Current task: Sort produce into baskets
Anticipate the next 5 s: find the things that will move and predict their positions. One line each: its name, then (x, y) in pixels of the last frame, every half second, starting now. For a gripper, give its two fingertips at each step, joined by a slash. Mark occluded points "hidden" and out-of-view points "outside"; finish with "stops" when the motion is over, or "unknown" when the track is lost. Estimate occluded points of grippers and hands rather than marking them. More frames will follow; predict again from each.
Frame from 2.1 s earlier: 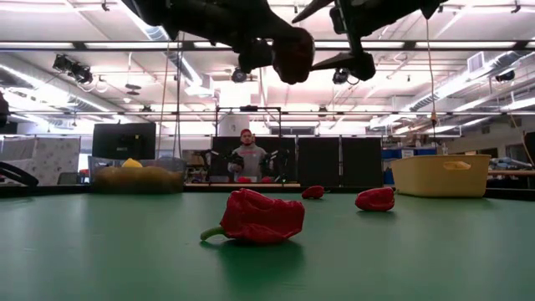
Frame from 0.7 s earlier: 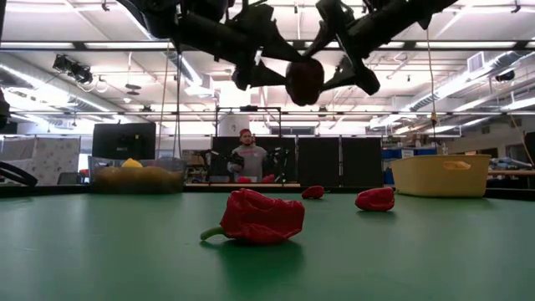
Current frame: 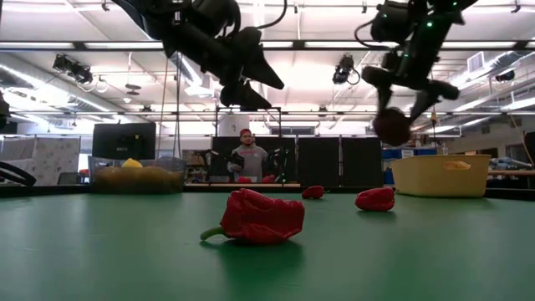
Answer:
dark red apple: (392, 126) (438, 136) (443, 156) (435, 156) stops
yellow plastic basket: (441, 176) (441, 176) (435, 176) (426, 176) stops
robot's left gripper: (270, 106)/(282, 86) (264, 109)/(276, 92) (262, 109)/(274, 91) (264, 108)/(276, 87) (280, 92)/(292, 68) (296, 56)/(315, 20) (305, 28)/outside (310, 25)/outside (307, 33)/outside (304, 26)/outside (248, 54)/(264, 18)
robot's right gripper: (378, 118)/(405, 124) (421, 134)/(452, 130) (424, 163)/(462, 157) (393, 125)/(429, 130) (388, 93)/(418, 114) (472, 33)/(446, 85) outside/(519, 58) outside outside outside (520, 112)/(480, 131)

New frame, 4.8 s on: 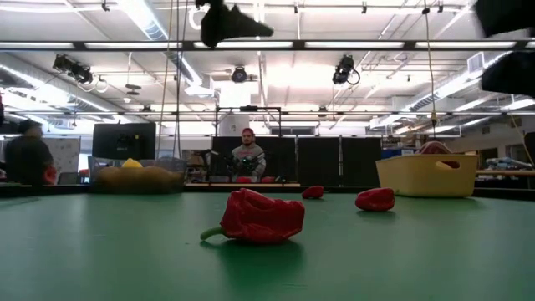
dark red apple: hidden hidden (376, 124) (386, 126) (396, 146) (398, 157) stops
robot's left gripper: (273, 34)/outside (222, 87)/(233, 64) (251, 101)/(253, 79) (275, 94)/(286, 74) (271, 98)/(287, 78) (273, 104)/(288, 75) (278, 102)/(291, 69) (284, 94)/(297, 58) (288, 91)/(298, 56) (258, 65)/(258, 29) (227, 74)/(211, 35)
robot's right gripper: outside (403, 111)/(405, 123) (371, 122)/(384, 130) (388, 128)/(403, 130) (386, 146)/(401, 148) (382, 135)/(403, 139) (370, 104)/(389, 115) (366, 93)/(384, 106) (346, 73)/(359, 92) (318, 54)/(336, 76) (297, 44)/(317, 74)

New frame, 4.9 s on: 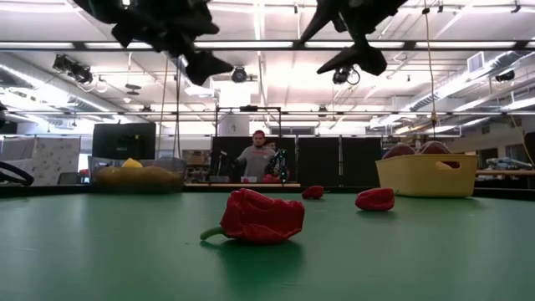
small red pepper: (313, 192) (313, 192) (313, 192) (313, 192) (313, 192) (313, 192) (309, 193) (278, 157) (240, 112) (202, 67) (193, 54)
robot's left gripper: (232, 67)/(218, 30) (239, 72)/(227, 36) (252, 72)/(247, 43) (244, 71)/(242, 35) (196, 73)/(196, 42) (182, 75)/(183, 47) (181, 75)/(178, 48) (181, 77)/(178, 56) (190, 48)/(186, 32) (188, 62)/(190, 40) (191, 67)/(193, 44)
robot's right gripper: (299, 43)/(317, 71) (330, 71)/(356, 99) (382, 100)/(389, 121) (345, 142)/(356, 150) (313, 149)/(329, 156) (308, 177)/(322, 178) (309, 198)/(320, 197) (289, 193)/(290, 193) (203, 92)/(204, 94) (198, 64)/(199, 65) (195, 56)/(196, 57)

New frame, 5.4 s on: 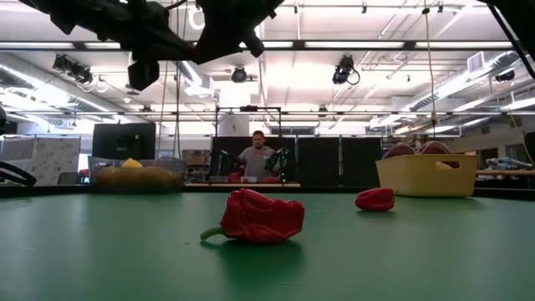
small red pepper: (191, 52) (188, 48) (146, 40) (82, 50) hidden hidden hidden hidden hidden hidden hidden
robot's left gripper: (190, 57)/(191, 50) (189, 50)/(189, 48) (153, 38)/(153, 38) (81, 55)/(81, 55) outside outside outside outside outside (296, 12)/outside (315, 97)/(331, 77)
robot's right gripper: (194, 56)/(197, 57) (190, 52)/(193, 54) (182, 46)/(197, 64) (233, 95)/(246, 106) (312, 181)/(318, 180) (315, 188)/(320, 188) (337, 123)/(334, 135) (345, 89)/(343, 101) (413, 100)/(407, 116) (456, 62)/(449, 83) (488, 63)/(475, 84)

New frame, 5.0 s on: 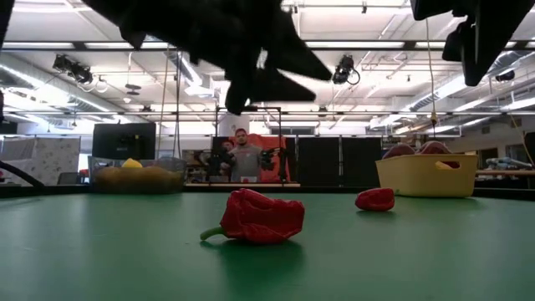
small red pepper: (375, 199) (375, 199) (375, 199) (381, 186) (310, 128) hidden hidden hidden hidden hidden hidden
robot's left gripper: (315, 97)/(331, 77) (347, 159)/(365, 151) (362, 202)/(378, 200) (367, 189)/(373, 187) (316, 128)/(316, 127) (149, 53)/(149, 53) outside outside outside (68, 37)/outside (252, 60)/(257, 31)
robot's right gripper: (488, 63)/(475, 84) (511, 71)/(495, 88) (532, 72)/(515, 89) (521, 74)/(508, 90) (507, 77)/(499, 92) (397, 66)/(402, 83) (364, 68)/(370, 84) (361, 76)/(368, 89) (388, 106)/(393, 114) (432, 138)/(432, 148) (479, 121)/(468, 138)

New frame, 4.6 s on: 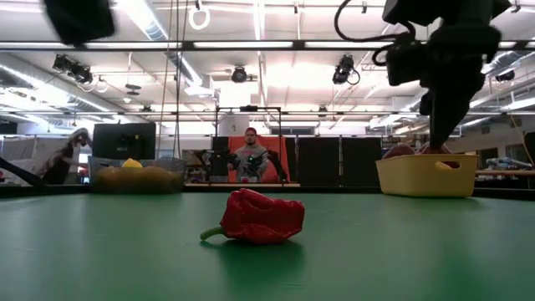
wrinkled red pepper with green stem: (260, 217) (260, 217) (260, 217) (260, 217) (254, 210) (226, 175) (198, 141) (176, 114) hidden hidden hidden
robot's left gripper: (107, 38)/outside (272, 56)/(278, 24) (321, 91)/(331, 61) (313, 127)/(317, 96) (276, 169)/(263, 139) (292, 237)/(288, 227) (267, 220)/(268, 218) (180, 115)/(181, 109) (40, 71)/(40, 66) outside outside
robot's right gripper: (439, 137)/(436, 148) (499, 119)/(483, 136) outside outside outside outside outside outside/(531, 118) outside/(533, 167) outside/(529, 169) (529, 160)/(514, 171)

